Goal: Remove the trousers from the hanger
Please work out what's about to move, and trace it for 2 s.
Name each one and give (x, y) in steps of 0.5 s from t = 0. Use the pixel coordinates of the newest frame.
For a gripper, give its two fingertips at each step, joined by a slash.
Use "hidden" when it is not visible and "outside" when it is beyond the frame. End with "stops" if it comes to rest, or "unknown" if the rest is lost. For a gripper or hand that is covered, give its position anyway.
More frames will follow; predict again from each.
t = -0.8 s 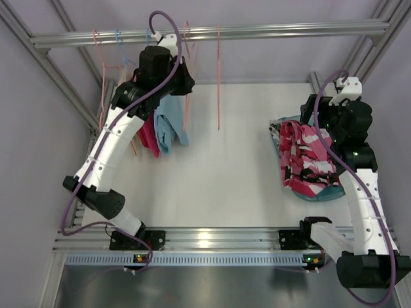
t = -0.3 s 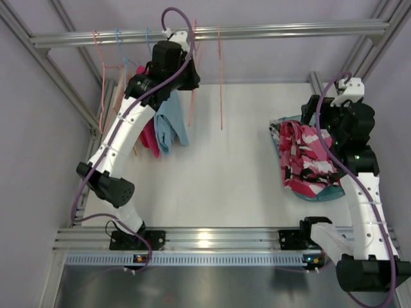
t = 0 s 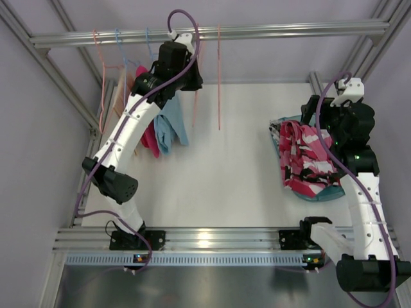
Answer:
robot's left gripper: (199, 81)/(200, 81) (202, 83)/(207, 83) (186, 95)/(210, 97) (166, 101)/(187, 102) (133, 116)/(156, 117)
robot's right gripper: (304, 105)/(330, 107) (303, 106)/(330, 108) (303, 107)/(329, 108) (297, 111)/(322, 110) (284, 126)/(305, 118)

